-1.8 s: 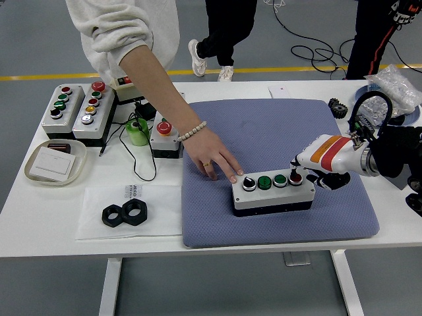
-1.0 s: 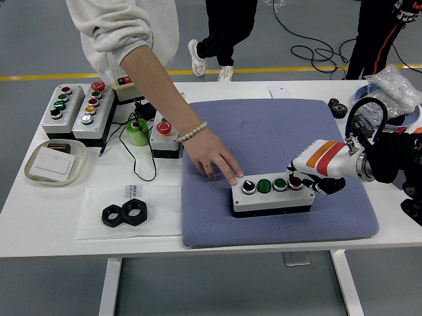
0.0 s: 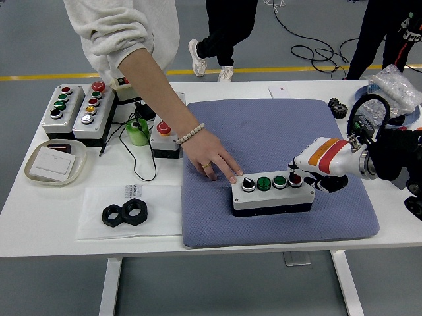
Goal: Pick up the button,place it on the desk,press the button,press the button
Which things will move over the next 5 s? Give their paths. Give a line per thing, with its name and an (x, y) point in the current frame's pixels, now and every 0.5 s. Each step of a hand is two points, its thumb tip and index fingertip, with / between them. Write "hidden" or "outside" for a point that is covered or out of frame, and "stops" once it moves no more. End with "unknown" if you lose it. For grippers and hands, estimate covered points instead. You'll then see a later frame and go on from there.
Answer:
right hand (white and black robot hand): (305, 180)/(292, 178) (307, 178)/(294, 177) (306, 179)/(293, 177) (303, 181)/(292, 180) (297, 186)/(291, 187) (305, 177)/(292, 177) (315, 169)/(302, 168) (323, 168)/(310, 167) (319, 175)/(306, 174) stops

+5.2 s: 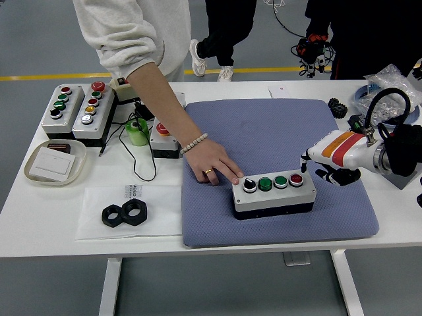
right hand (white and black robot hand): (316, 172)/(304, 171) (313, 177)/(300, 176) (310, 180)/(299, 179) (308, 182)/(299, 182) (308, 182)/(298, 182) (311, 166)/(299, 165) (323, 125)/(310, 122) (339, 97)/(329, 80) (348, 88)/(344, 60) (350, 81)/(347, 60) (371, 64)/(362, 46)
hand (human hand with ring and bracelet) on the left: (220, 165)/(241, 176) (221, 165)/(242, 176) (221, 166)/(242, 177) (221, 166)/(243, 177) (221, 165)/(243, 176) (194, 137)/(213, 146) (91, 54)/(100, 57) outside (18, 30)/(11, 34) outside outside

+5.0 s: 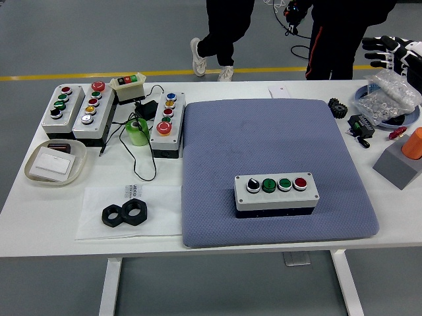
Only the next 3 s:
right hand (white and black robot hand): (371, 64)/(362, 46) (376, 63)/(367, 44) (375, 76)/(361, 60) (352, 101)/(354, 78) (352, 125)/(356, 100) (355, 124)/(354, 109) (359, 113)/(354, 107)

